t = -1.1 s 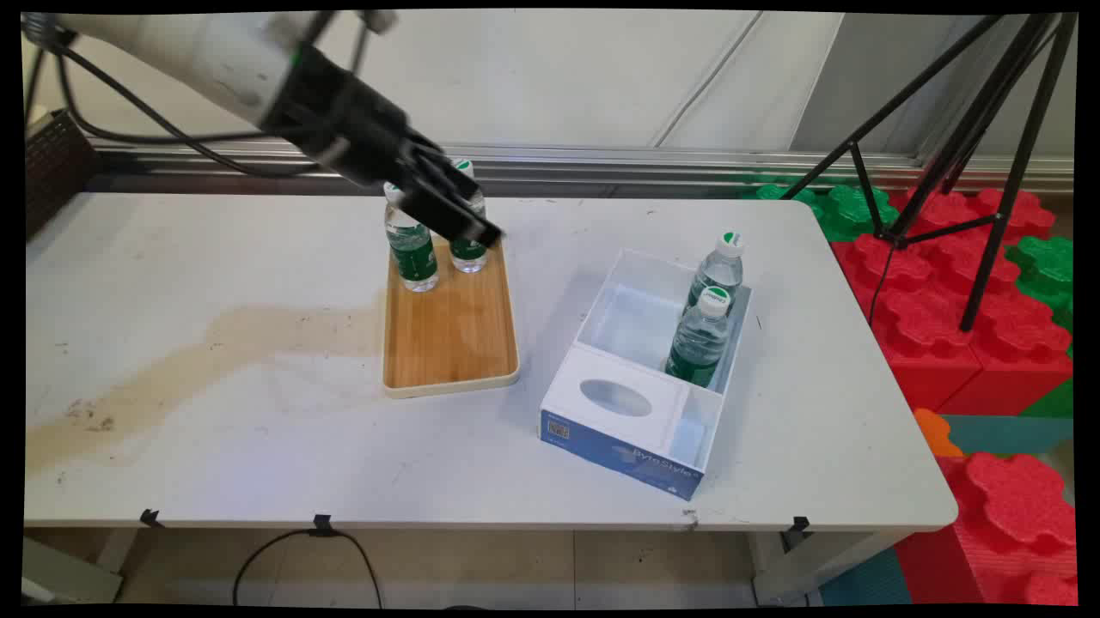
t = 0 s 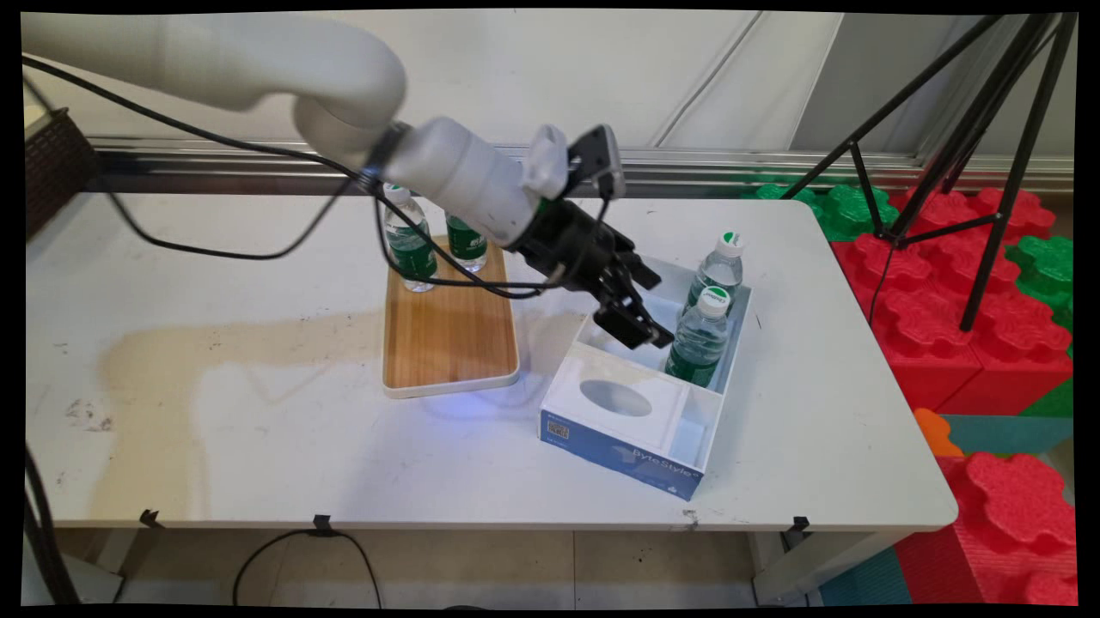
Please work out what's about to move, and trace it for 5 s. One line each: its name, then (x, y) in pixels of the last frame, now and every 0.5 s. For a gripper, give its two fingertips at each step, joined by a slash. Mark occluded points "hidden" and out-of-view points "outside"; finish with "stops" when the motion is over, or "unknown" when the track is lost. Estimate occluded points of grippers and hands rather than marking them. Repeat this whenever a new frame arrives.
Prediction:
water bottle with green label: (698, 343) (698, 343) (698, 343) (701, 330) (705, 316) (704, 268) (651, 189) (555, 177) (498, 197) (464, 219) (463, 240)
black robot gripper: (667, 342)/(657, 280) (696, 353)/(689, 298) (717, 362)/(710, 311) (724, 344)/(719, 301) (731, 326)/(728, 291) (731, 279)/(729, 244) (677, 199)/(673, 163) (582, 186)/(575, 149) (525, 203)/(517, 167) (490, 223)/(483, 190) (488, 242)/(481, 212)

